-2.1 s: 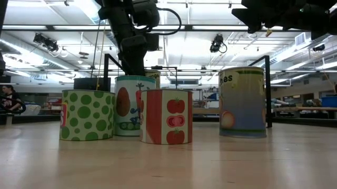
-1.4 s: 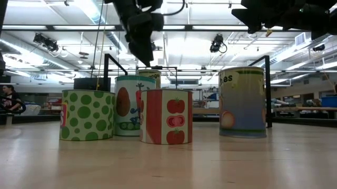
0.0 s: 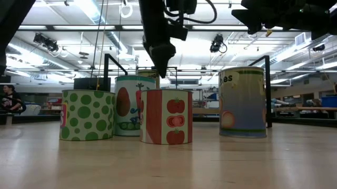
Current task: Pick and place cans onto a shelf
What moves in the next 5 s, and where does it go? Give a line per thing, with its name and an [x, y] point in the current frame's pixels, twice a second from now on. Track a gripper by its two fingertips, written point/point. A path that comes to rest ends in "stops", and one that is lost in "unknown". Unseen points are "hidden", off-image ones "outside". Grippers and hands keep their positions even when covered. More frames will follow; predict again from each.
yellow oranges can: [148, 89] [139, 89] [134, 89] stops
robot's left gripper: [158, 68]/[164, 78] [148, 68]/[152, 79] [143, 68]/[146, 79] [152, 59]/[156, 66] [165, 31]/[173, 27] [167, 35]/[173, 31] [154, 17]/[158, 9] [134, 21]/[134, 11] [117, 19]/[116, 5] [117, 23]/[116, 6] [117, 25]/[116, 9]
robot's right gripper: [240, 3]/[231, 12] [241, 3]/[232, 12] [241, 3]/[231, 12] [241, 5]/[231, 14] [242, 3]/[231, 13] [231, 3]/[221, 12] [200, 25]/[197, 32] [189, 17]/[188, 28] [209, 39]/[207, 44] [228, 65]/[219, 67] [239, 79]/[224, 79]

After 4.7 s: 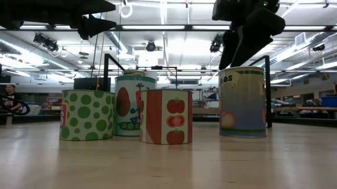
yellow and blue peas can: hidden hidden hidden [261, 103] [294, 104] [300, 106] [300, 106] [294, 104] [260, 98] [226, 92] [199, 87]
robot's right gripper: [232, 70]/[220, 71] [242, 81]/[227, 81] [249, 84]/[233, 84] [252, 92]/[235, 91] [261, 91]/[243, 88] [287, 88]/[262, 90] [316, 99]/[280, 98] [317, 100]/[285, 100] [254, 66]/[240, 67] [213, 73]/[205, 72] [202, 86]/[198, 86]

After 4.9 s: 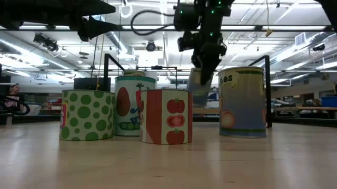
yellow and blue peas can: [199, 87] [199, 90] [199, 91] [198, 91] [197, 91] [197, 91] [197, 91] [193, 91] [178, 91] [175, 91] [168, 91]
robot's right gripper: [202, 84]/[198, 84] [200, 87]/[197, 88] [202, 87]/[199, 88] [196, 86]/[195, 87] [187, 82]/[187, 84] [194, 61]/[193, 65] [218, 78]/[215, 80] [204, 84]/[203, 85] [185, 76]/[186, 78] [186, 80]/[187, 81] [172, 78]/[174, 79]

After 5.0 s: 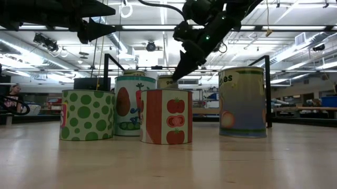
yellow and blue peas can: [168, 91] [166, 92] [165, 92] [161, 92] stops
yellow and blue peaches can: [242, 102] [242, 102] [242, 102] [242, 102] [242, 102] [242, 102] [242, 102] [242, 102] [240, 102] [229, 100] [217, 95]
robot's right gripper: [172, 78]/[174, 79] [176, 82]/[179, 81] [174, 95]/[177, 93] [169, 97]/[175, 97] [177, 84]/[178, 86] [208, 67]/[193, 73] [238, 54]/[202, 66] [258, 70]/[212, 70] [262, 92]/[219, 89] [216, 83]/[199, 81] [187, 71]/[192, 72]

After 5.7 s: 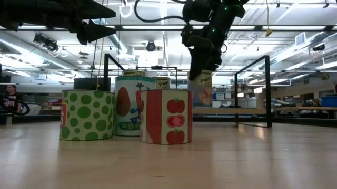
yellow and blue peaches can: [200, 89] [200, 89] [196, 89] [181, 90] [179, 90] [174, 90] [171, 90] [162, 90] [160, 89] stops
robot's right gripper: [190, 79]/[198, 83] [184, 60]/[191, 65] [221, 79]/[221, 77] [190, 84]/[197, 86] [198, 90]/[204, 86] [187, 90]/[194, 91] [180, 87]/[188, 86] [180, 86]/[187, 85] [170, 78]/[178, 79] [172, 66]/[178, 67] [148, 50]/[153, 56]

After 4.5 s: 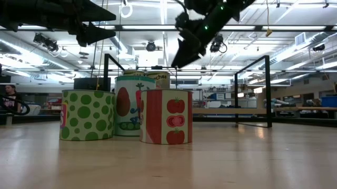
robot's left gripper: [116, 34]/[116, 18] [116, 34]/[117, 17] [111, 27]/[110, 9] [111, 30]/[109, 13] [110, 31]/[109, 14] [110, 31]/[109, 15] [110, 33]/[109, 17] [110, 35]/[110, 18] [109, 40]/[109, 24] [109, 41]/[109, 24] [107, 49]/[107, 30]
robot's right gripper: [172, 66]/[178, 67] [148, 50]/[153, 56] [135, 64]/[140, 69] [134, 74]/[139, 79] [138, 75]/[141, 83] [137, 67]/[141, 76] [137, 50]/[139, 56] [136, 32]/[132, 44] [121, 35]/[114, 47] [163, 40]/[150, 51] [157, 82]/[155, 84]

